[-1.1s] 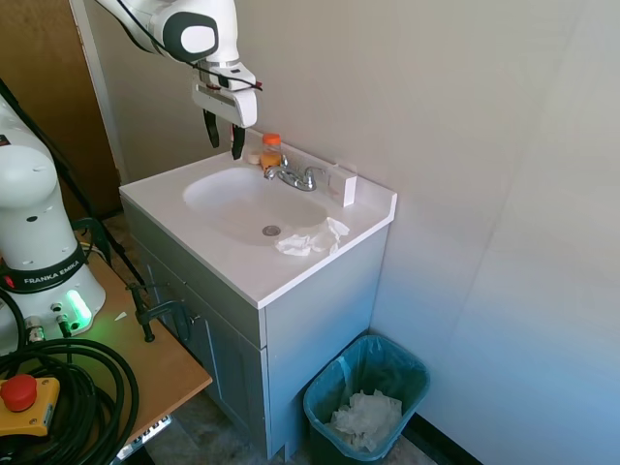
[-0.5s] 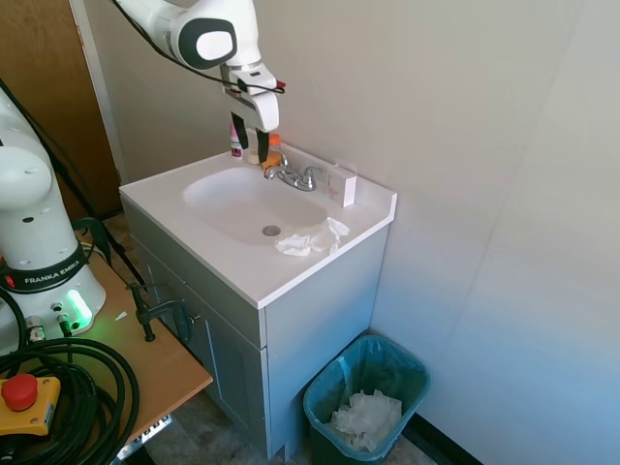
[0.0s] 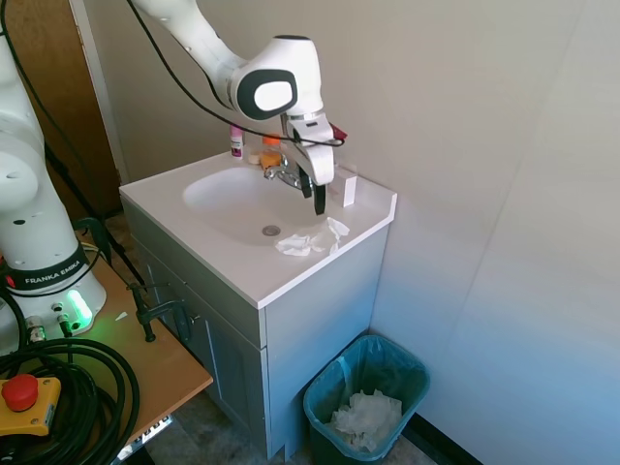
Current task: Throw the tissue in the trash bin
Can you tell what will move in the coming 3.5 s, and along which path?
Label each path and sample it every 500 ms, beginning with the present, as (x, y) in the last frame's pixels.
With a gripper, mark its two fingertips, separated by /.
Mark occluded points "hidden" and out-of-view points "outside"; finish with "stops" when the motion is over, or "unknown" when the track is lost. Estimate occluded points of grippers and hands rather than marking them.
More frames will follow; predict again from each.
crumpled white tissue: (314, 239) (314, 239) (314, 239) (317, 238) (325, 243) (349, 262) (373, 280) (388, 293)
robot gripper: (307, 198)/(320, 214) (314, 213)/(325, 230) (320, 225)/(329, 242) (324, 229)/(330, 241) (334, 237)/(337, 241) (359, 252)/(362, 256) (384, 268)/(387, 272) (401, 278)/(404, 282)

